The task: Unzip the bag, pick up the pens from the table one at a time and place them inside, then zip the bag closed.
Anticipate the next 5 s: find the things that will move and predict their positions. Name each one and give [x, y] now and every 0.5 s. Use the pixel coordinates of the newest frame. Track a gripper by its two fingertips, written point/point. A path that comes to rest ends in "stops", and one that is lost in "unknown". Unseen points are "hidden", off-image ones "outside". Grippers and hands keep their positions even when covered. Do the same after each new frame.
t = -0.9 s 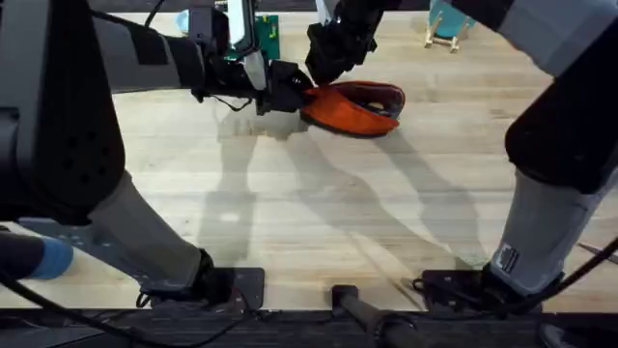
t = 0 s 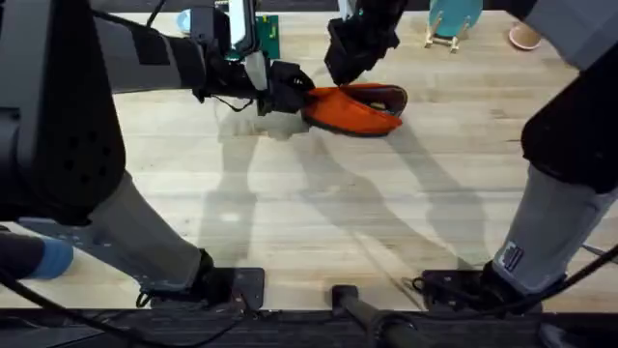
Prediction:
robot's right gripper: [341, 80]/[341, 79] [359, 85]/[359, 85] [379, 87]/[379, 87] [402, 85]/[402, 85] [412, 84]/[412, 84] [420, 106]/[420, 106] [429, 124]/[429, 124] [429, 120]/[429, 120] [428, 131]/[428, 131] [431, 135]/[431, 135] [436, 103]/[448, 105]

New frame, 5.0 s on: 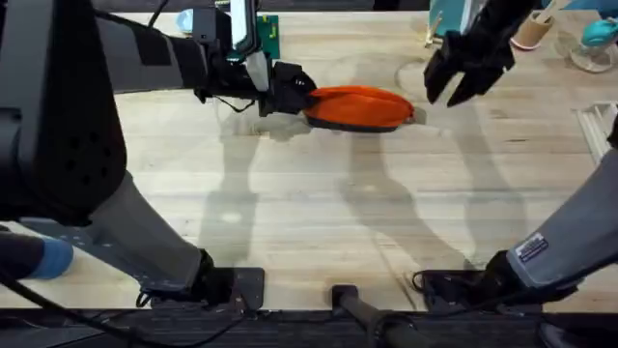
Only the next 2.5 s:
robot's left gripper: [319, 94]/[319, 94] [319, 94]/[319, 94] [314, 74]/[320, 113] [314, 68]/[321, 107] [297, 50]/[318, 82] [262, 52]/[299, 75]
robot's right gripper: [436, 103]/[448, 105] [408, 77]/[458, 82] [408, 76]/[458, 80] [409, 76]/[459, 81] [411, 81]/[463, 84] [432, 52]/[494, 51]

